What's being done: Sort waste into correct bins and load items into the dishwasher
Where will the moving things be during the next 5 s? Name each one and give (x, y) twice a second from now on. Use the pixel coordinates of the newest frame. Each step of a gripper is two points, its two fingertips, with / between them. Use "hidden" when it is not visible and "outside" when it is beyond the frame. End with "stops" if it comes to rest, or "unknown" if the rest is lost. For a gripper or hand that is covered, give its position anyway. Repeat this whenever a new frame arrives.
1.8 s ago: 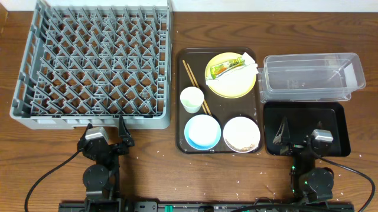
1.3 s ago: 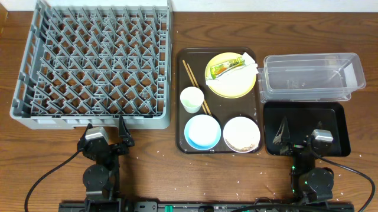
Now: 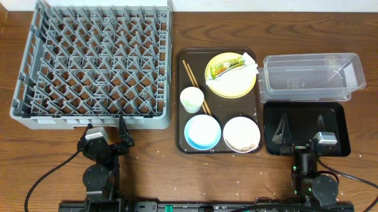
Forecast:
green and yellow snack wrapper: (227, 67) (227, 67) (227, 67) (227, 67) (227, 67) (227, 68) (233, 66) (273, 54) (295, 67) hidden (293, 73)
white paper napkin: (234, 73) (234, 73) (234, 73) (234, 73) (234, 73) (234, 73) (238, 70) (275, 60) (297, 75) (297, 81) (297, 80)
robot's right gripper: (284, 114)/(317, 116) (273, 93)/(309, 86) (240, 56)/(271, 50) (219, 54)/(243, 57) (221, 61)/(239, 73) (225, 71)/(234, 77) (228, 73)/(228, 73) (288, 45)/(288, 45) (309, 70)/(313, 75) (281, 57)/(299, 69) (230, 105)/(244, 108)

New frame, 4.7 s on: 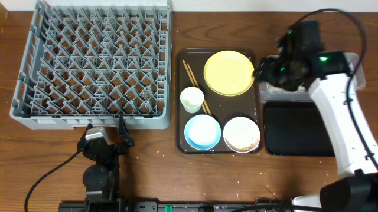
pinkish white bowl: (242, 134) (242, 134) (242, 134) (243, 130) (239, 122) (270, 115) (290, 117) (296, 117) (306, 119) (314, 117) (318, 114)
leftover rice: (242, 135) (242, 135) (242, 135) (243, 132) (240, 124) (271, 117) hidden hidden (301, 140) (303, 140) (304, 139)
robot's right gripper: (253, 76)/(272, 81) (222, 113)/(236, 118) (222, 123)/(230, 126) (226, 125)/(226, 125) (225, 119)/(225, 119) (259, 110)/(259, 110) (288, 112)/(288, 112) (292, 113)/(292, 113) (310, 114)/(310, 114) (325, 112)/(325, 112) (328, 111)/(328, 111)

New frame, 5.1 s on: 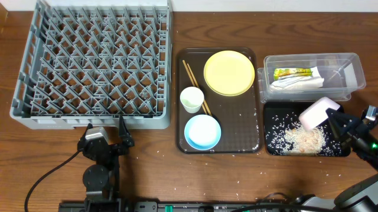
pinkish white bowl: (318, 114) (319, 114) (321, 118) (319, 120) (315, 112) (300, 111) (285, 111) (269, 116) (252, 121) (243, 124) (243, 124)
robot's right gripper: (328, 111)/(328, 111) (328, 111)/(328, 111) (328, 116)/(328, 116) (326, 115)/(326, 115) (329, 109)/(329, 109) (316, 113)/(316, 113) (271, 105)/(271, 105) (228, 119)/(228, 119) (224, 126)/(233, 125) (211, 100)/(227, 99) (204, 88)/(222, 87)

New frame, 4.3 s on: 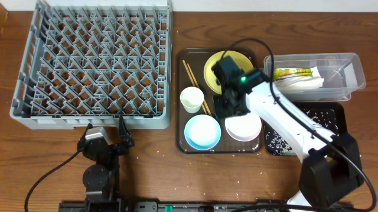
white cup: (192, 100) (192, 100) (192, 100) (192, 100) (192, 100) (192, 100) (192, 100) (192, 100) (192, 100) (189, 101) (199, 91)
robot's right gripper: (218, 112)/(230, 111) (205, 90)/(222, 88) (204, 89)/(222, 87) (202, 86)/(220, 85) (197, 80)/(215, 79) (192, 62)/(210, 62) (195, 81)/(210, 81) (195, 87)/(211, 86) (197, 89)/(211, 89) (196, 101)/(198, 101) (205, 95)/(205, 95)

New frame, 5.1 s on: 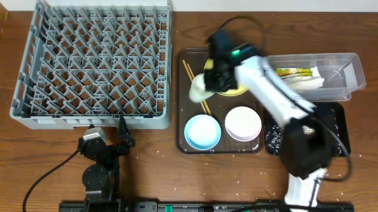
white cup: (201, 88) (202, 78) (203, 67) (200, 63) (190, 68) (182, 73) (177, 78) (175, 81) (179, 79) (178, 74) (162, 63)
robot's left gripper: (93, 126)/(119, 118) (104, 100)/(129, 92) (146, 92)/(155, 77) (167, 76)/(165, 64) (177, 84)/(172, 68) (177, 84)/(172, 68) (177, 84)/(173, 70) (177, 85)/(174, 73) (176, 82)/(174, 76) (175, 77)/(173, 71) (156, 54)/(154, 45)
robot's right gripper: (212, 87)/(212, 87) (225, 71)/(225, 71) (215, 63)/(215, 63) (216, 56)/(216, 56) (201, 58)/(201, 58) (184, 73)/(184, 73) (180, 76)/(180, 76) (178, 78)/(178, 78) (177, 79)/(180, 77) (209, 63)/(218, 65) (223, 60)/(243, 57)

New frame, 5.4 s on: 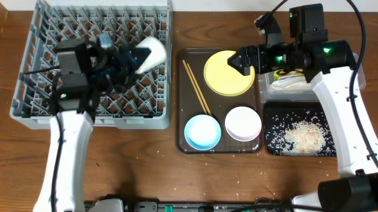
white cup: (149, 54) (145, 91) (148, 102) (149, 106) (149, 106) hidden (149, 106) stops
light blue bowl: (203, 132) (203, 132) (203, 132) (203, 132) (203, 132) (203, 132) (203, 132) (203, 132) (205, 133) (208, 132) (195, 106)
robot's left gripper: (140, 67)/(146, 54) (133, 100)/(149, 92) (136, 109)/(152, 103) (135, 113)/(156, 106) (144, 97)/(168, 92) (178, 112)/(201, 117) (181, 116)/(201, 125) (189, 124)/(202, 130) (192, 126)/(200, 130) (196, 129)/(197, 129) (190, 106)/(191, 106)
robot's right gripper: (229, 61)/(252, 58) (230, 62)/(255, 59) (226, 65)/(250, 60) (227, 67)/(252, 63) (228, 67)/(253, 63) (231, 67)/(258, 63) (232, 68)/(259, 64) (232, 67)/(259, 63) (232, 67)/(259, 63) (232, 65)/(259, 61) (260, 52)/(290, 51)

